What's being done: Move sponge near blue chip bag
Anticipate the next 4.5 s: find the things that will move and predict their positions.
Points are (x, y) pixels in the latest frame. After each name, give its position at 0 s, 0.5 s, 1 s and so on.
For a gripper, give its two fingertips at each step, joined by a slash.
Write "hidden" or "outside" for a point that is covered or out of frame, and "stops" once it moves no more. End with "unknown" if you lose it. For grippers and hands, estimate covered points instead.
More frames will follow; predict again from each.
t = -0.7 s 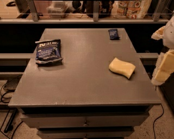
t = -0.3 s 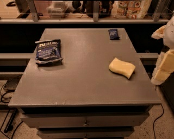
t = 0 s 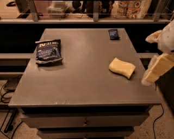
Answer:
yellow sponge: (122, 68) (122, 68) (122, 68) (121, 68) (119, 68) (111, 58) (108, 55) (93, 59) (79, 57) (66, 54)
robot gripper: (145, 83)/(146, 40) (130, 83)/(135, 47) (120, 83)/(128, 53) (116, 81)/(122, 59) (114, 74)/(116, 64) (108, 63)/(109, 53) (105, 60)/(106, 50) (91, 63)/(93, 54) (76, 61)/(78, 53) (63, 57)/(65, 49)

